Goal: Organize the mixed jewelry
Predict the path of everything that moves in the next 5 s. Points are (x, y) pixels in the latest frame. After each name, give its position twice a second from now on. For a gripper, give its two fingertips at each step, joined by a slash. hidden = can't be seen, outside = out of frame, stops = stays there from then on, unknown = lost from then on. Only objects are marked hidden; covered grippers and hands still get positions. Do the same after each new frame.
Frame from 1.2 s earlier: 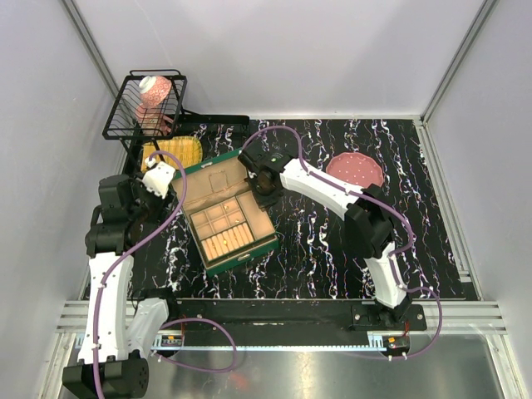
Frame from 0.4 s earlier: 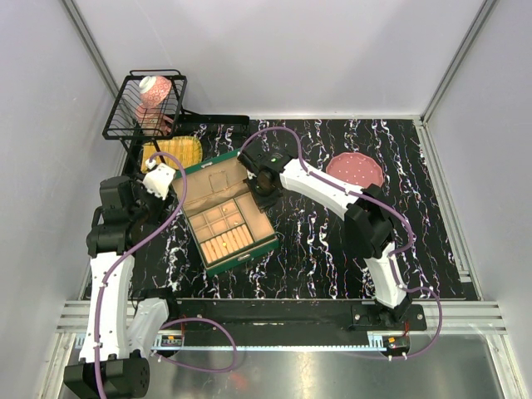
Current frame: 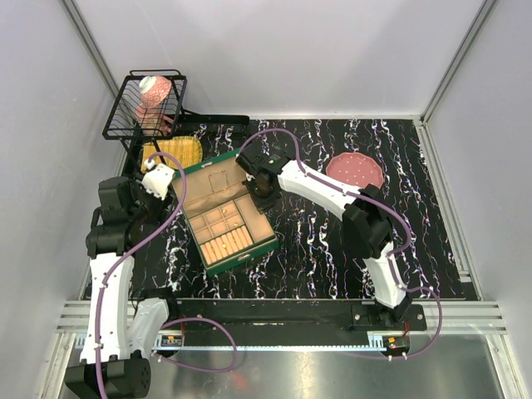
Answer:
green jewelry box: (225, 213) (225, 213) (225, 213) (225, 213) (225, 213) (225, 213) (225, 213) (225, 213) (226, 213) (227, 216) (231, 227)
robot's left gripper: (151, 197)/(168, 206) (151, 197)/(167, 206) (151, 198)/(167, 207) (151, 198)/(167, 207) (154, 201)/(170, 210) (157, 200)/(172, 209) (157, 201)/(172, 209) (157, 201)/(173, 210) (157, 188)/(175, 196) (174, 180)/(191, 189) (186, 200)/(200, 215)
robot's right gripper: (262, 212)/(262, 212) (262, 212)/(262, 212) (262, 213)/(262, 213) (263, 214)/(263, 214) (259, 216)/(270, 209) (260, 210)/(269, 205) (262, 215)/(264, 214) (262, 215)/(264, 214) (256, 199)/(267, 191) (262, 201)/(273, 192) (270, 198)/(282, 189)

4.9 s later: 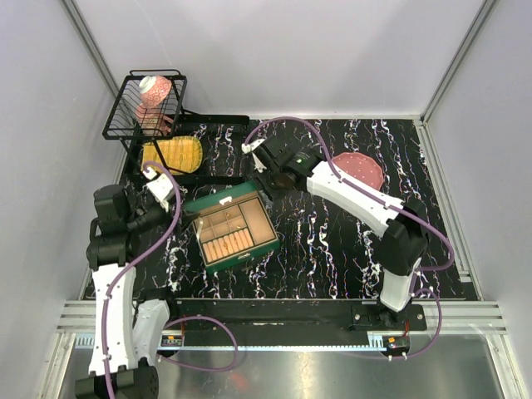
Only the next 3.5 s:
robot's left gripper: (185, 197)/(200, 212) (190, 202)/(202, 216) (213, 202)/(224, 216) (231, 222)/(239, 238) (222, 208)/(233, 225) (174, 153)/(202, 162) (164, 140)/(195, 144) (164, 137)/(195, 141)
robot's right gripper: (268, 200)/(280, 190) (295, 170)/(311, 160) (302, 171)/(318, 161) (307, 167)/(324, 158) (315, 163)/(339, 151) (350, 139)/(382, 134) (356, 136)/(388, 134) (358, 134)/(390, 132)

